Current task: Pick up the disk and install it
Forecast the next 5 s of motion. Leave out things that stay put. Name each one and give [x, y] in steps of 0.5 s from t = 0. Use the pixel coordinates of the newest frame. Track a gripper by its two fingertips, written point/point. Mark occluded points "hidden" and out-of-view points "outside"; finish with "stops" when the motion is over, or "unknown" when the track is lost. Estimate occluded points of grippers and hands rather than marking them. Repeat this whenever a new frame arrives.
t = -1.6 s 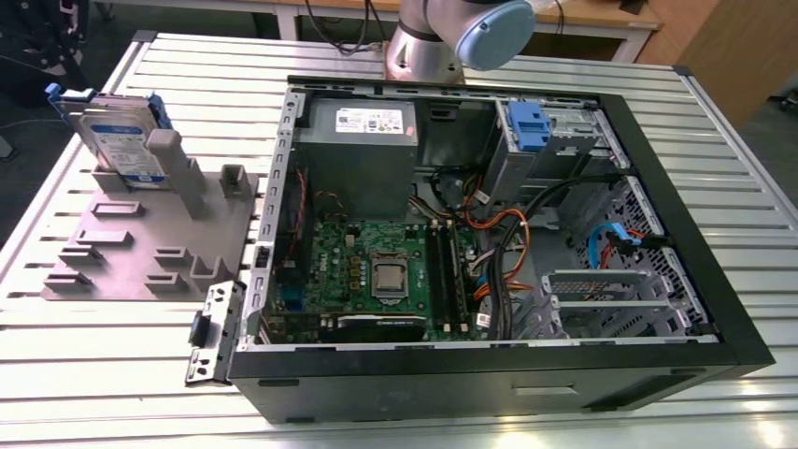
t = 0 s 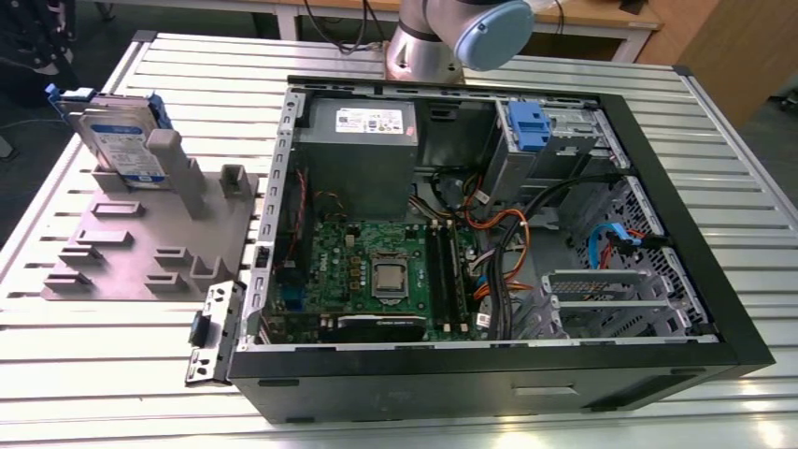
gripper: [71, 86]/[71, 86] [71, 86]/[71, 86] [72, 86]/[72, 86] [72, 85]/[71, 86] [76, 81]/[68, 90] [80, 75]/[62, 95] [85, 75]/[61, 102] [89, 82]/[64, 109] [92, 88]/[69, 115] [95, 94]/[72, 120] [94, 100]/[77, 120]

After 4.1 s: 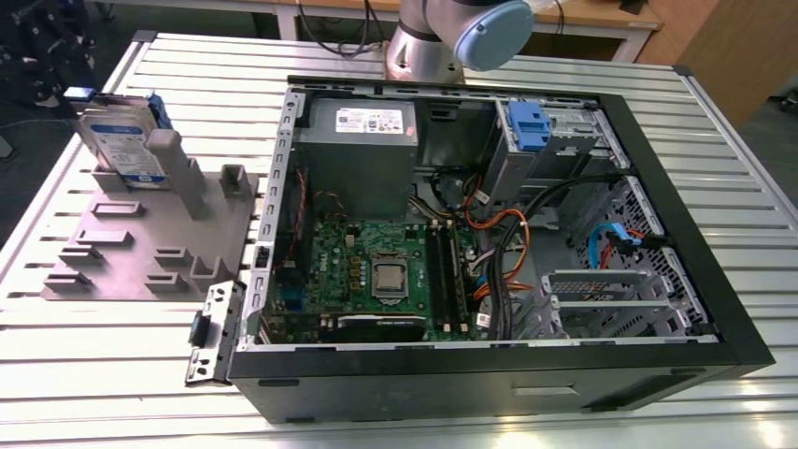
gripper: [93, 90]/[69, 116] [95, 95]/[73, 120] [94, 101]/[78, 120] [95, 103]/[79, 122] [97, 106]/[80, 125] stops

